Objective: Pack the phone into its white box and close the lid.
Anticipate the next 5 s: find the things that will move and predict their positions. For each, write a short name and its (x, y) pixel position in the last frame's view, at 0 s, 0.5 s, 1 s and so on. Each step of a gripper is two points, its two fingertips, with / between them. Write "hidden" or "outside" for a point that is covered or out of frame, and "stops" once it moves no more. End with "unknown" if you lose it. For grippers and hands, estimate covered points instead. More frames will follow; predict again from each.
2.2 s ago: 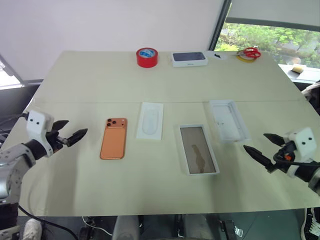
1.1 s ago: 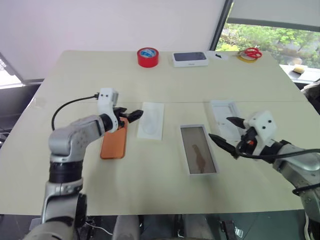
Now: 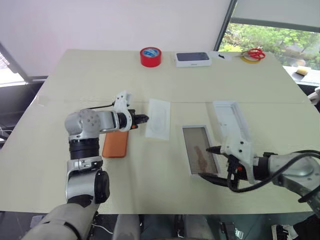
white insert tray: (158, 119) (154, 110) (147, 100) (156, 108) (169, 124) (174, 131) (175, 131) (175, 131) (174, 131) (174, 135) (174, 140)
white box base: (201, 150) (191, 144) (179, 137) (176, 135) (176, 134) (175, 133) (175, 132) (175, 132) (174, 132) (174, 136) (174, 140)
white box lid with orange phone picture: (232, 122) (235, 122) (240, 122) (241, 122) (241, 122) (240, 121) (238, 121) stops
left gripper: (149, 118)/(147, 120) (144, 109)/(142, 112) (136, 101)/(135, 103) (147, 107)/(145, 109) (163, 120)/(161, 123) (159, 123)/(153, 122) (138, 124)/(128, 116) (133, 134)/(123, 124) (134, 135)/(125, 124) (134, 139)/(127, 127) (128, 137)/(118, 126)
right gripper: (198, 174)/(206, 149) (189, 173)/(193, 156) (177, 163)/(179, 156) (183, 153)/(186, 143) (197, 144)/(203, 130) (192, 129)/(197, 120) (176, 117)/(177, 115) (171, 126)/(173, 124) (172, 137)/(173, 134) (171, 149)/(172, 146) (163, 143)/(164, 140)

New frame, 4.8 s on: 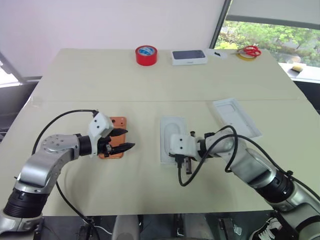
orange phone: (113, 138) (113, 138) (113, 138) (129, 140) (134, 141) (139, 140) (138, 140) (141, 135) (138, 137) (139, 135) (139, 130)
left gripper: (135, 144)/(128, 131) (118, 127)/(103, 119) (110, 139)/(94, 134) (134, 145)/(119, 142) (138, 145)/(125, 144) (142, 142)/(129, 143) (142, 141)/(129, 143) (147, 136)/(137, 139) (144, 134)/(135, 137) (138, 134)/(134, 137) (135, 127)/(134, 130)
right gripper: (169, 155)/(170, 152) (153, 124)/(154, 122) (143, 137)/(145, 134) (142, 140)/(142, 137) (145, 140)/(146, 138) (149, 139)/(150, 136) (149, 140)/(150, 137) (150, 139)/(150, 136) (148, 140)/(149, 137) (149, 140)/(150, 137) (150, 134)/(151, 131)

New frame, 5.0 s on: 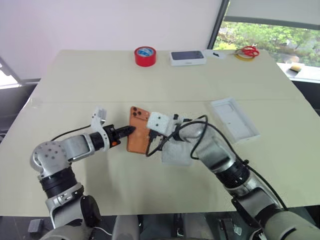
orange phone: (139, 130) (164, 123) (176, 134) (179, 139) (180, 141) (180, 141) (190, 142) (226, 160) (226, 160) (227, 161) (225, 160)
white insert tray: (175, 140) (178, 141) (180, 142) (180, 142) (180, 142) (180, 142) (190, 142) (226, 160) (226, 161) (227, 161) (225, 160)
white box base: (175, 141) (178, 142) (180, 143) (180, 143) (180, 143) (180, 143) (190, 143) (226, 161) (226, 161) (227, 162) (225, 160)
white box lid with orange phone picture: (234, 121) (239, 121) (242, 122) (242, 122) (242, 122) (242, 122) (248, 125) (249, 126) (244, 124) stops
left gripper: (135, 127)/(134, 130) (160, 120)/(158, 123) (172, 131)/(170, 133) (174, 134)/(172, 137) (166, 133)/(164, 134) (162, 140)/(160, 142) (177, 143)/(175, 143) (210, 164)/(209, 163) (198, 151)/(197, 151) (178, 139)/(177, 140) (179, 143)/(178, 143)
right gripper: (150, 134)/(151, 131) (188, 131)/(189, 130) (207, 135)/(208, 134) (209, 134)/(210, 133) (209, 136)/(210, 134) (199, 142)/(201, 141) (205, 146)/(206, 144) (241, 162)/(242, 160) (246, 157)/(251, 150) (230, 125)/(246, 121) (230, 127)/(233, 123)

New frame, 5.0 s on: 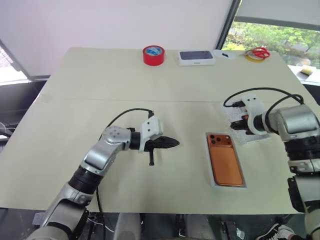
white box lid with orange phone picture: (245, 122) (226, 127) (206, 131) (194, 143) (198, 148) (201, 153) (202, 153) (202, 153) (208, 155) (214, 158) (215, 158)
left gripper: (179, 143)/(178, 143) (176, 137)/(175, 138) (173, 132)/(172, 132) (174, 129)/(173, 130) (194, 140)/(193, 142) (199, 142)/(198, 144) (200, 143)/(199, 143) (201, 142)/(200, 143) (208, 142)/(207, 143) (203, 144)/(201, 144) (193, 152)/(192, 152)
right gripper: (230, 127)/(233, 123) (213, 130)/(215, 127) (195, 133)/(197, 131) (182, 141)/(185, 140) (210, 128)/(213, 127) (222, 142)/(224, 141) (217, 149)/(219, 148) (223, 148)/(225, 147) (237, 144)/(238, 143) (241, 146)/(243, 143) (232, 153)/(233, 148)

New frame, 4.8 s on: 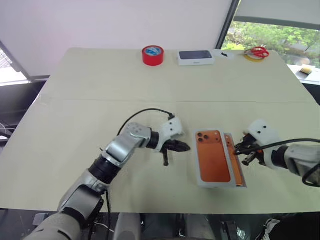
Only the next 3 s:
white box lid with orange phone picture: (214, 158) (217, 158) (225, 158) stops
left gripper: (190, 149)/(189, 149) (198, 157)/(196, 157) (205, 156)/(204, 157) (208, 150)/(207, 151) (209, 143)/(208, 144) (201, 130)/(200, 131) (170, 107)/(169, 109)
right gripper: (234, 152)/(235, 147) (230, 155)/(231, 149) (237, 156)/(239, 150) (242, 156)/(244, 152) (247, 156)/(249, 154) (245, 146)/(246, 145) (245, 121)/(246, 121)

